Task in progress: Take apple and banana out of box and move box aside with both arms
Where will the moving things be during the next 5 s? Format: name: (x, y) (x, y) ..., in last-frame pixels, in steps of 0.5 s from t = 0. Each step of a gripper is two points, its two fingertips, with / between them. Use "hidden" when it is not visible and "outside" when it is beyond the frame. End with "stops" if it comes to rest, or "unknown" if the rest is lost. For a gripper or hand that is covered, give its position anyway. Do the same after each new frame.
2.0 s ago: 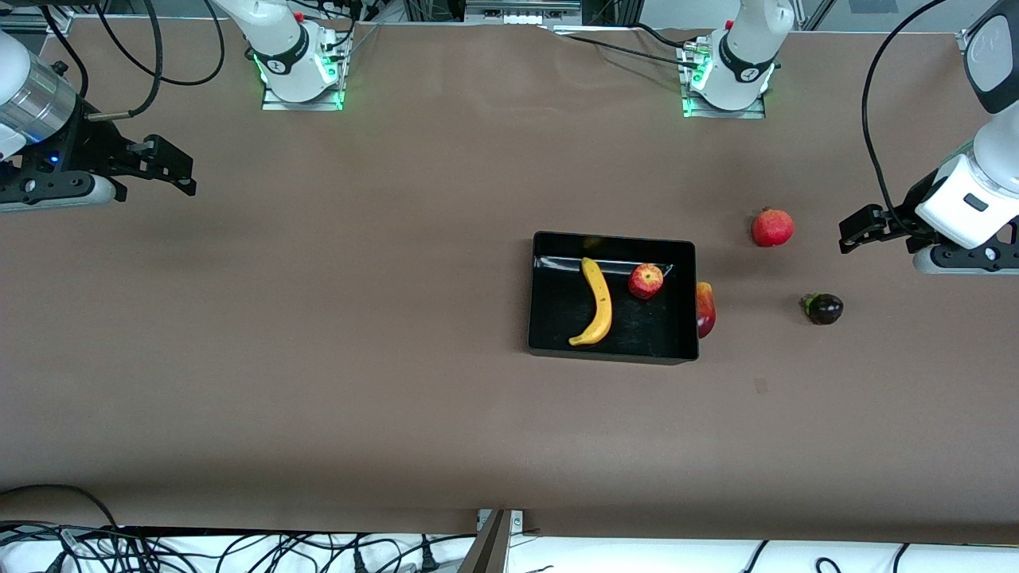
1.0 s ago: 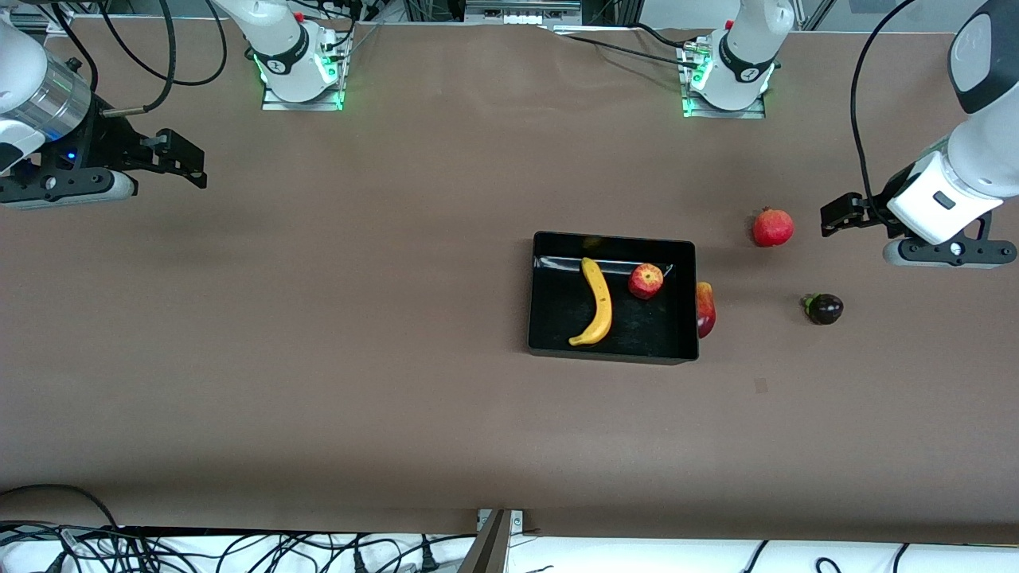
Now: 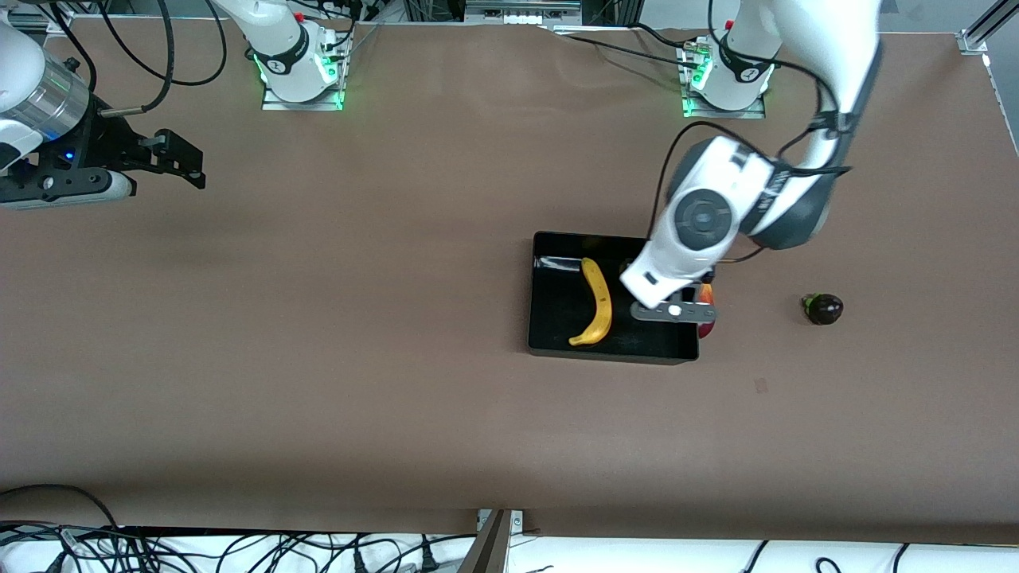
small red apple: hidden hidden hidden hidden hidden hidden (772, 263) hidden hidden hidden (729, 256)
robot's left gripper: (636, 279)/(684, 281) (624, 280)/(668, 280) (620, 280)/(662, 275) (625, 286)/(668, 282) (626, 289)/(659, 286) (666, 293)/(701, 288) (754, 271)/(789, 274) (731, 261)/(761, 266) (720, 259)/(750, 266) (716, 262)/(758, 271) (743, 267)/(795, 276)

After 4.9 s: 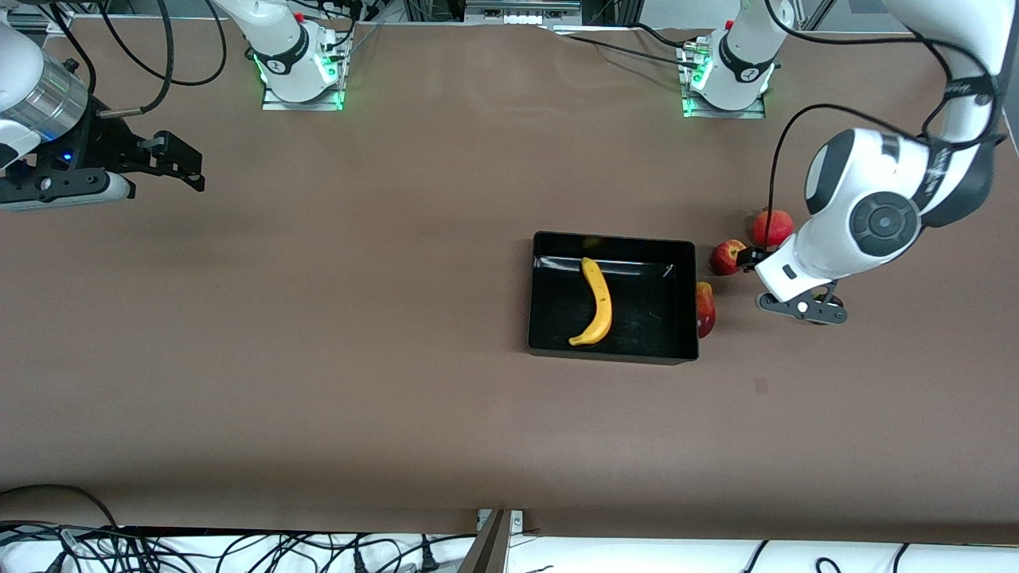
yellow banana: (597, 304) (597, 304) (597, 304) (597, 304) (601, 303) (612, 301) (689, 306) (763, 329) (776, 335) stops
robot's left gripper: (747, 267)/(796, 276) (664, 252)/(716, 257) (584, 275)/(629, 276) (574, 290)/(615, 293) (583, 288)/(608, 290) (612, 291)/(628, 291) (699, 294)/(717, 294) (787, 318)/(804, 319) (778, 325)/(795, 326) (779, 328)/(819, 332) (812, 287)/(870, 293)
robot's right gripper: (136, 193)/(199, 187) (136, 193)/(200, 187) (136, 193)/(199, 187) (136, 193)/(199, 187) (136, 193)/(200, 187) (136, 193)/(200, 187) (137, 193)/(200, 187) (137, 193)/(200, 187) (137, 193)/(200, 187) (136, 200)/(199, 193) (188, 219)/(245, 209)

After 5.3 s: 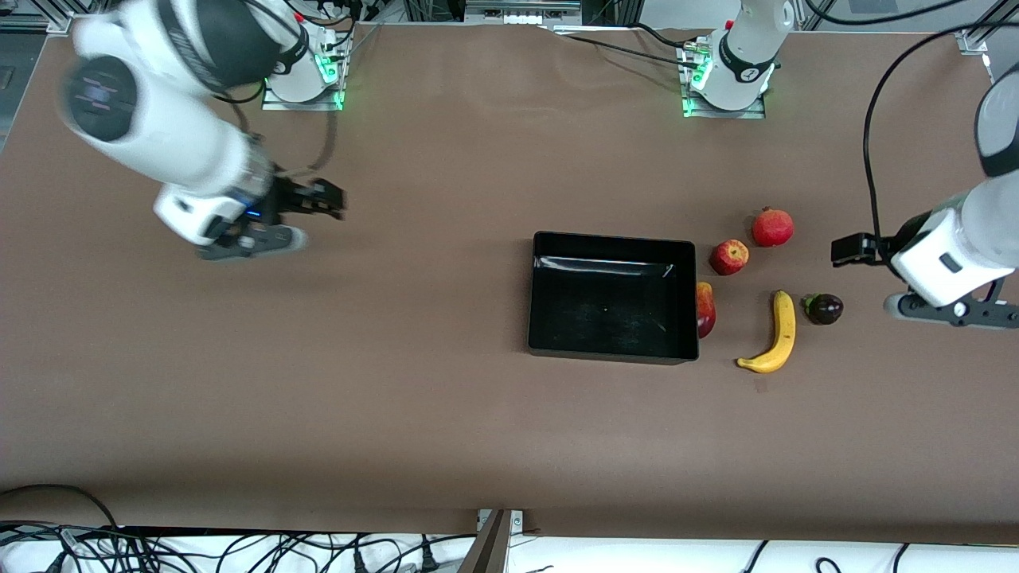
black rectangular box: (613, 298) (613, 298) (613, 298) (613, 298) (603, 298) (561, 314) (452, 323) (339, 312) (295, 295) (291, 287) (293, 285)
robot's left gripper: (838, 261)/(902, 267) (858, 246)/(921, 245) (855, 226)/(918, 226) (852, 226)/(915, 227) stops
robot's right gripper: (279, 223)/(333, 214) (440, 244)/(488, 245) (501, 261)/(544, 267) (505, 282)/(539, 287) (521, 288)/(525, 288) (482, 305)/(483, 305) (368, 324)/(369, 324) (256, 315)/(258, 315) (219, 302)/(220, 301) (219, 281)/(220, 281) (220, 281)/(221, 281)

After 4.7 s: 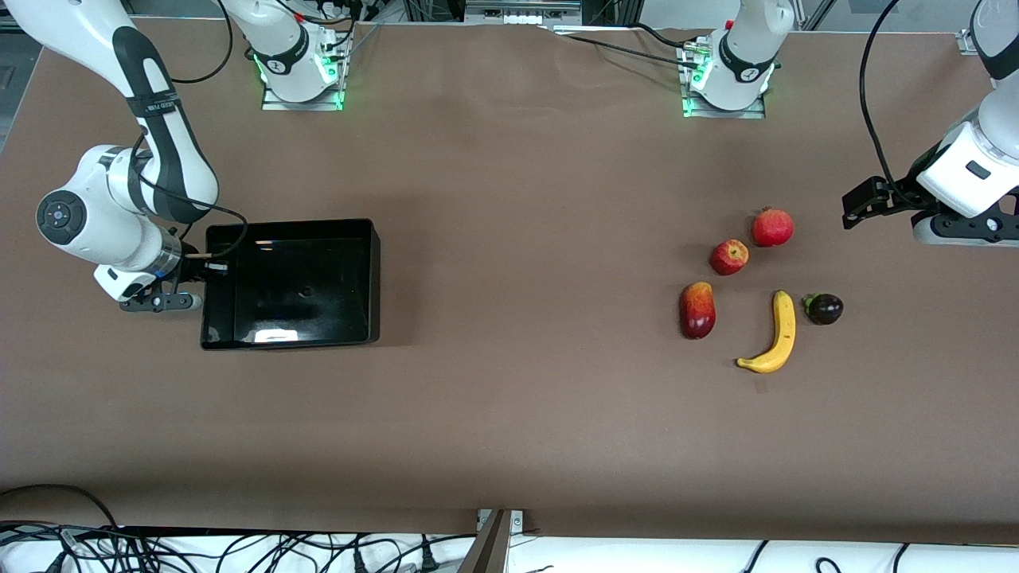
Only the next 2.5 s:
robot's right gripper: (220, 281)/(221, 281) (218, 282)/(220, 282) (189, 292)/(218, 290) (142, 307)/(193, 300) (126, 258)/(182, 249) (96, 195)/(157, 186)

